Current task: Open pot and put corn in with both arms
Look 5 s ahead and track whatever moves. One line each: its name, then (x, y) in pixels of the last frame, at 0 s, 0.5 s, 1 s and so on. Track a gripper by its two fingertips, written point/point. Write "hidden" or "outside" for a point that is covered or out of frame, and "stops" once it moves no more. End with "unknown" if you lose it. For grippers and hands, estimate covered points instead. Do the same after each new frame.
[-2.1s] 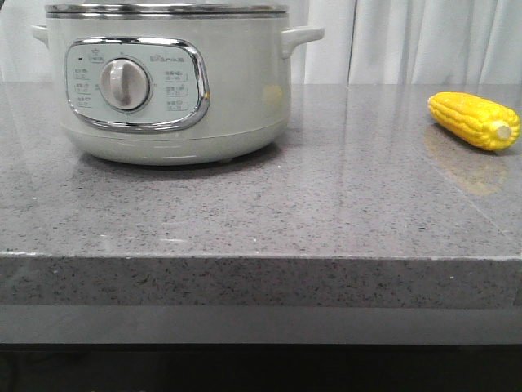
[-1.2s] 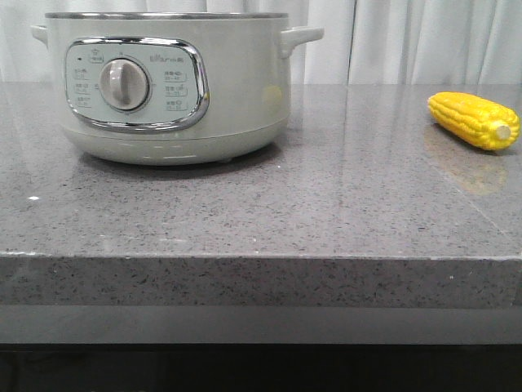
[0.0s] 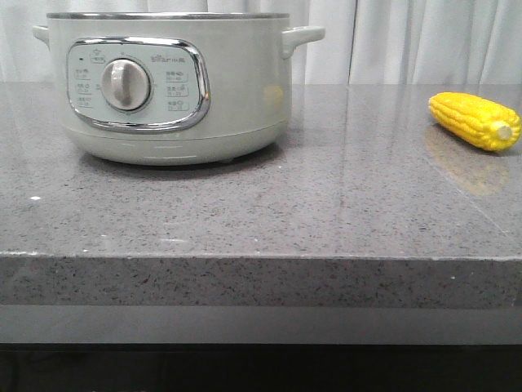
yellow corn cob: (473, 121) (473, 121) (473, 121) (473, 121) (476, 121) (469, 71) hidden hidden (208, 3) hidden hidden
robot's right gripper: outside outside (482, 50)/outside (444, 95)/(497, 93) (436, 123)/(487, 120) (449, 112)/(483, 110) outside outside outside (184, 31)/(218, 33) (176, 26)/(225, 30)

